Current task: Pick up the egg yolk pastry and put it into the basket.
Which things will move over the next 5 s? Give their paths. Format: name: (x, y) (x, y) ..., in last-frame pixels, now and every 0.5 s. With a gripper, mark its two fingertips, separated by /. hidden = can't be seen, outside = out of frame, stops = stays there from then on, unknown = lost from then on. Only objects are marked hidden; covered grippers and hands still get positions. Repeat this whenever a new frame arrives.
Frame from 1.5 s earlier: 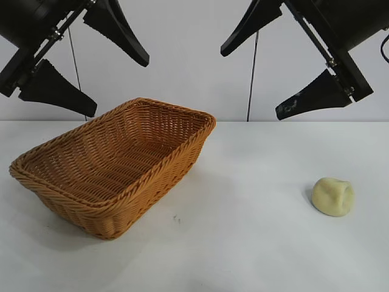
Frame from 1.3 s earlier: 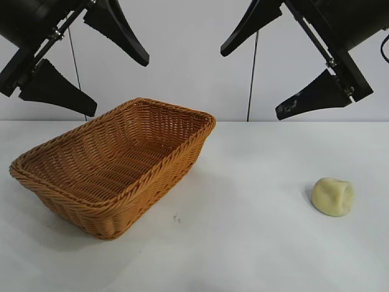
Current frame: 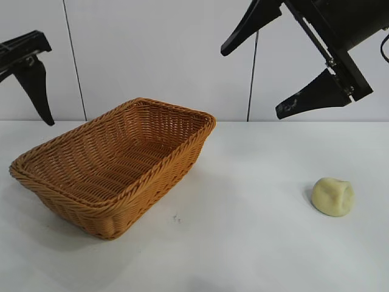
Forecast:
brown wicker basket: (113, 165) (113, 165) (113, 165) (113, 165) (126, 161) (142, 150) (163, 150) (168, 163) (172, 176) (174, 180) (174, 181)
left gripper: (52, 125)/(0, 148) (63, 148)/(10, 174) (72, 172)/(30, 199) (80, 196)/(49, 224) (68, 189)/(60, 202) (71, 169)/(58, 174) (81, 154)/(62, 149) (87, 165)/(67, 159) (93, 176)/(71, 168) (101, 173)/(72, 171) (123, 145)/(69, 166)

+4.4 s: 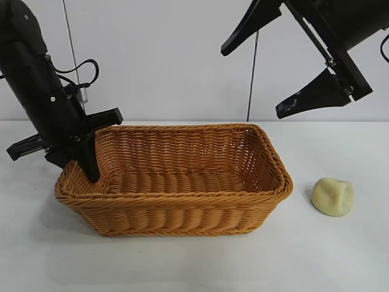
left gripper: (95, 181)/(72, 172) (117, 153)/(69, 167) (97, 105)/(47, 119) (29, 92)/(0, 98) (25, 78)/(0, 88) outside outside outside outside outside outside
right gripper: (223, 53)/(278, 114) (223, 53)/(278, 114) (223, 53)/(278, 114) (223, 53)/(278, 114) (223, 53)/(278, 114) (223, 53)/(278, 114) (223, 53)/(278, 114) (223, 53)/(278, 114) (223, 53)/(278, 114) (253, 57)/(317, 97) (311, 84)/(378, 102)

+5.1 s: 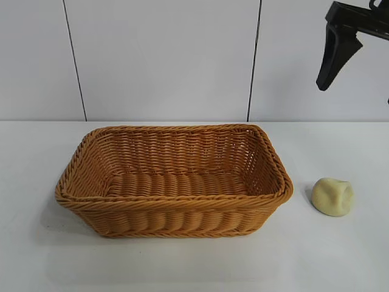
pale yellow egg yolk pastry: (332, 196) (332, 196) (332, 196) (332, 196) (340, 190) (344, 119) (329, 88) (234, 97) (197, 104) (180, 156) (176, 188)
right gripper: (322, 89)/(388, 103) (318, 134)/(386, 150) (314, 175)/(380, 188) (314, 192)/(372, 203) (335, 191)/(358, 184) (338, 119)/(361, 111) (322, 88)/(347, 79) (228, 98)/(251, 87) (191, 105)/(213, 95) (174, 153)/(196, 147) (165, 169)/(198, 171)

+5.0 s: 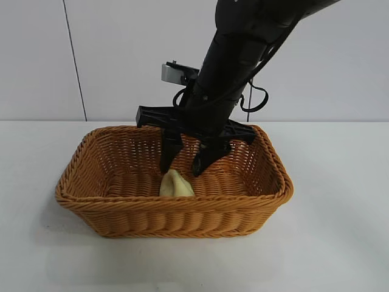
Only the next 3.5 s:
right gripper: (163, 172)/(196, 175) (177, 130)/(228, 126) (208, 100)/(267, 94) (313, 86)/(373, 86) (350, 96)/(388, 97) outside outside outside

